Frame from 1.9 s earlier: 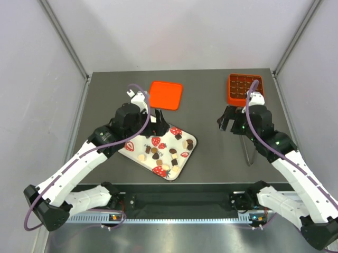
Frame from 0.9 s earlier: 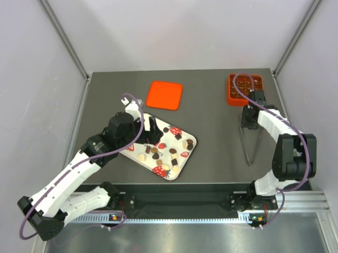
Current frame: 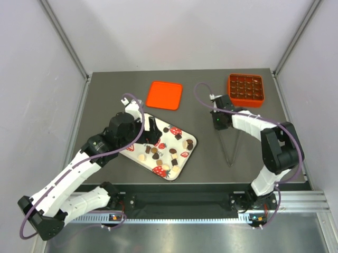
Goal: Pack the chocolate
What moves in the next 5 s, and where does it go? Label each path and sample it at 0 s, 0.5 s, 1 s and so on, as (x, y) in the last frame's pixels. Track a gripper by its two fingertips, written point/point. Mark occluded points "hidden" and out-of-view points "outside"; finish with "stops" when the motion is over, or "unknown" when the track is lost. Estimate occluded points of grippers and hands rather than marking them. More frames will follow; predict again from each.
metal tongs: (229, 140) (222, 137) (221, 136) (221, 136) (221, 136) (221, 136) (220, 135) (218, 126) (219, 125) (205, 132) (198, 143)
robot's left gripper: (143, 131)/(161, 133) (142, 130)/(160, 133) (139, 132)/(158, 134) (141, 134)/(158, 137) (141, 134)/(158, 138) (141, 135)/(158, 138) (140, 134)/(158, 138) (140, 134)/(158, 137) (141, 134)/(159, 137) (141, 129)/(159, 132) (138, 125)/(156, 127)
robot's right gripper: (216, 128)/(216, 128) (207, 126)/(208, 126) (204, 126)/(220, 121) (218, 141)/(236, 139) (214, 143)/(231, 141) (212, 143)/(229, 142) (214, 141)/(226, 141) (216, 130)/(227, 129) (218, 128)/(228, 127) (202, 136)/(210, 132) (198, 151)/(204, 147)

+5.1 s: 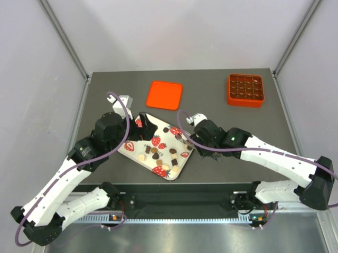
metal tongs: (198, 146) (202, 146) (206, 134) (211, 121) (218, 107) (232, 92) (238, 85) (232, 88) (212, 110) (193, 145) (192, 148)
white oval chocolate: (185, 144) (187, 139) (192, 123) (197, 107) (200, 96) hidden hidden hidden hidden (233, 80) (233, 80)
robot's left gripper: (138, 125)/(156, 126) (137, 126)/(155, 127) (137, 126)/(155, 127) (138, 129)/(157, 130) (140, 134)/(158, 134) (134, 133)/(152, 135) (132, 132)/(151, 134) (132, 132)/(151, 134) (127, 129)/(146, 131) (122, 127)/(142, 128) (122, 127)/(142, 128)
robot's right gripper: (198, 151)/(205, 147) (201, 157)/(206, 154) (198, 159)/(202, 156) (196, 154)/(200, 152) (227, 101)/(230, 101) (236, 87)/(240, 87) (235, 88)/(239, 88) (235, 87)/(241, 87) (199, 122)/(206, 119) (192, 149)/(198, 144) (191, 152)/(197, 148)

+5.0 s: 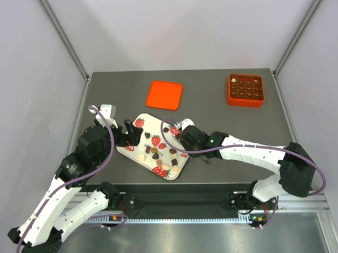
metal tongs: (192, 148) (192, 149) (198, 126) (237, 90) (246, 85) (243, 87) (233, 86) (191, 121) (181, 138) (180, 142) (183, 138)
dark square chocolate: (178, 137) (178, 137) (177, 120) hidden hidden hidden hidden (241, 80) stops
robot's right gripper: (191, 152)/(197, 148) (192, 152)/(196, 149) (198, 124)/(202, 122) (236, 93)/(240, 93) (244, 87)/(248, 87) (241, 90)/(247, 90) (231, 85)/(238, 84) (186, 125)/(192, 122) (180, 141)/(185, 137) (178, 146)/(183, 143) (179, 146)/(183, 144)

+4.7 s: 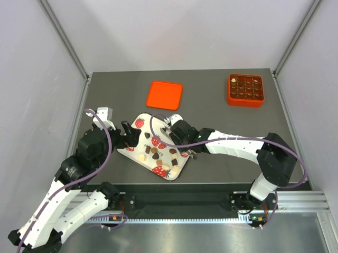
metal tongs: (180, 143) (187, 133) (201, 119) (242, 91) (249, 91) (252, 87) (241, 95) (210, 133) (206, 153) (205, 157) (204, 151)
dark round chocolate: (165, 130) (173, 119) (179, 110) hidden hidden hidden hidden (249, 80) stops
dark rounded chocolate: hidden hidden (190, 147) (190, 147) (190, 147) (190, 147) (190, 147) (190, 147) (190, 147) (190, 147) (190, 139)
robot's left gripper: (121, 130)/(140, 129) (120, 130)/(139, 129) (120, 130)/(139, 129) (127, 133)/(146, 133) (129, 133)/(147, 133) (129, 132)/(148, 132) (124, 130)/(143, 130) stops
robot's right gripper: (178, 146)/(182, 143) (180, 145)/(183, 142) (198, 121)/(202, 120) (240, 94)/(245, 94) (249, 92)/(253, 93) (248, 90)/(254, 91) (235, 89)/(243, 89) (208, 141)/(215, 138) (204, 160)/(211, 156) (204, 162)/(211, 158) (203, 162)/(207, 159)

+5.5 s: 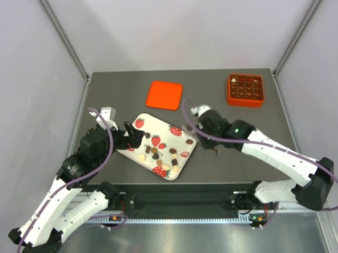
metal tongs: (202, 140) (248, 92) (253, 88) (257, 85) (251, 89) (216, 125) (202, 146) (202, 148) (201, 148) (214, 121) (227, 101)
dark rounded chocolate: (189, 128) hidden hidden hidden hidden (256, 81) (256, 81) (256, 81) (256, 81) (256, 81) hidden
brown oval chocolate: (190, 142) (190, 142) (190, 142) (190, 142) (190, 142) (190, 142) (190, 142) (189, 140) (187, 139) (202, 109) hidden
robot's left gripper: (125, 132)/(143, 131) (130, 134)/(148, 134) (132, 134)/(150, 134) (134, 133)/(152, 134) (132, 133)/(150, 134) (129, 132)/(147, 133) (128, 129)/(146, 130) stops
robot's right gripper: (201, 143)/(205, 141) (246, 94)/(250, 94) (256, 86)/(260, 87) (253, 89)/(260, 90) (253, 85)/(260, 85) (204, 126)/(211, 123) (202, 153)/(207, 148) (203, 155)/(209, 150) (203, 155)/(207, 152) (205, 128)/(209, 126) (237, 93)/(242, 93)

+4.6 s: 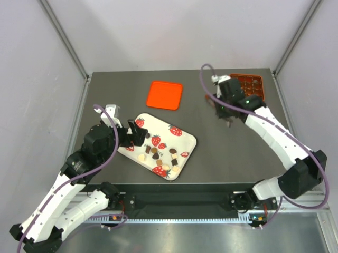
metal tongs: (219, 111) (231, 97) (239, 88) (238, 90) (235, 90) (198, 119) (172, 140) (165, 145) (168, 142) (217, 109) (243, 95)
brown oval chocolate: (208, 97) hidden hidden hidden hidden hidden (233, 85) (233, 85) (233, 85) hidden (233, 85)
dark heart-shaped chocolate: (147, 135) (147, 135) (147, 135) (147, 135) (147, 135) (147, 135) (147, 135) (147, 135) (151, 130) (212, 95) hidden
robot's right gripper: (217, 114)/(222, 113) (238, 93)/(242, 93) (237, 92)/(241, 91) (235, 93)/(241, 93) (233, 91)/(240, 91) (190, 130)/(196, 126) (170, 145)/(176, 141) (163, 150)/(168, 146) (164, 147)/(168, 145) (206, 110)/(210, 110) (242, 97)/(246, 98)

